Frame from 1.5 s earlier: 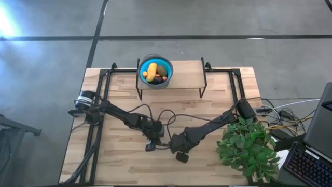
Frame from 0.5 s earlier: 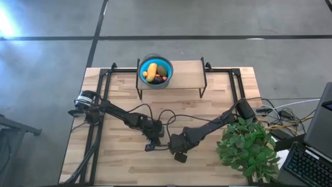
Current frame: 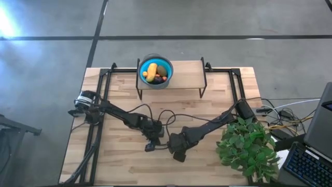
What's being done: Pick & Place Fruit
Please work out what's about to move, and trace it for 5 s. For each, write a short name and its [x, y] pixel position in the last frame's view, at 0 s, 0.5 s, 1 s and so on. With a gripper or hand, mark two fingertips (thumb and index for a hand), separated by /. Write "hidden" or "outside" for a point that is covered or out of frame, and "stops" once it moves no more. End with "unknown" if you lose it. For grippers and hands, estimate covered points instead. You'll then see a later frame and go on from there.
knife with green handle: [160, 144] [160, 139] [161, 134] [161, 128] [160, 121] [159, 113] [157, 111] [156, 108] [156, 107] [157, 107] [159, 108]
robot's left gripper: [159, 146]/[159, 146] [158, 143]/[158, 143] [154, 136]/[154, 136] [148, 129]/[148, 129] [142, 122]/[142, 122] [141, 113]/[141, 113] [142, 111]/[142, 111] [142, 110]/[142, 110] [144, 108]/[144, 108] [144, 108]/[144, 108] [145, 104]/[145, 108]
robot's right gripper: [179, 147]/[180, 143] [176, 149]/[178, 142] [175, 140]/[177, 135] [174, 128]/[175, 125] [175, 117]/[176, 114] [174, 117]/[174, 110] [168, 116]/[167, 107] [167, 112]/[167, 104] [168, 111]/[168, 107] [168, 109]/[168, 109] [171, 111]/[171, 110]

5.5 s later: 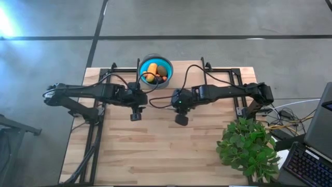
knife with green handle: [161, 108] [167, 109] [175, 108] [179, 101] [179, 96] [182, 88] [188, 79] [191, 76] [187, 77] [184, 74] [183, 71]
robot's left gripper: [145, 99]/[145, 107] [143, 97]/[144, 104] [141, 94]/[142, 101] [141, 93]/[142, 100] [139, 90]/[140, 98] [138, 89]/[139, 96] [137, 86]/[138, 93] [135, 86]/[135, 93] [131, 85]/[131, 92] stops
robot's right gripper: [175, 111]/[175, 111] [181, 114]/[182, 114] [190, 114]/[190, 114] [189, 111]/[190, 111] [186, 108]/[187, 108] [187, 101]/[187, 101] [189, 92]/[189, 92] [189, 87]/[189, 87] [185, 88]/[185, 89] [181, 85]/[181, 85] [181, 80]/[182, 80]

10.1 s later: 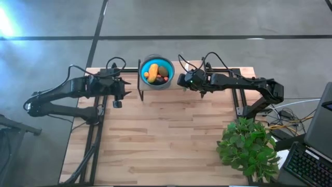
human hand on the left: outside outside outside outside outside outside outside outside [290, 6]/[290, 10] [253, 11]/[253, 15] [234, 11]/[236, 15]
robot's left gripper: [131, 84]/[131, 91] [131, 84]/[131, 91] [130, 83]/[130, 90] [130, 83]/[130, 90] [130, 83]/[130, 90] [130, 83]/[130, 90] [129, 83]/[130, 90] [125, 88]/[126, 93] [120, 92]/[121, 92] [119, 93]/[119, 93] [125, 95]/[125, 95]
robot's right gripper: [184, 83]/[187, 84] [185, 81]/[187, 82] [183, 89]/[183, 89] [184, 97]/[184, 97] [185, 95]/[185, 95] [185, 91]/[185, 91] [184, 88]/[184, 88] [174, 93]/[174, 93] [176, 96]/[176, 96] [189, 91]/[189, 91] [200, 92]/[200, 92]

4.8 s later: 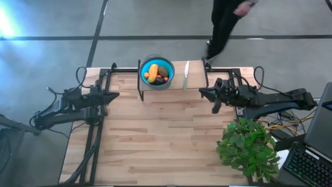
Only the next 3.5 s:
human hand on the left: [234, 11]/[236, 15] outside outside outside outside [106, 18]/[103, 23] [96, 30]/[94, 36] [87, 43]/[86, 48]
robot's left gripper: [122, 95]/[122, 95] [128, 95]/[128, 95] [131, 98]/[131, 98] [133, 101]/[133, 102] stops
robot's right gripper: [199, 89]/[199, 89] [203, 93]/[203, 93] [209, 94]/[209, 94] [211, 97]/[211, 97] [213, 98]/[213, 98] [211, 101]/[211, 101] stops

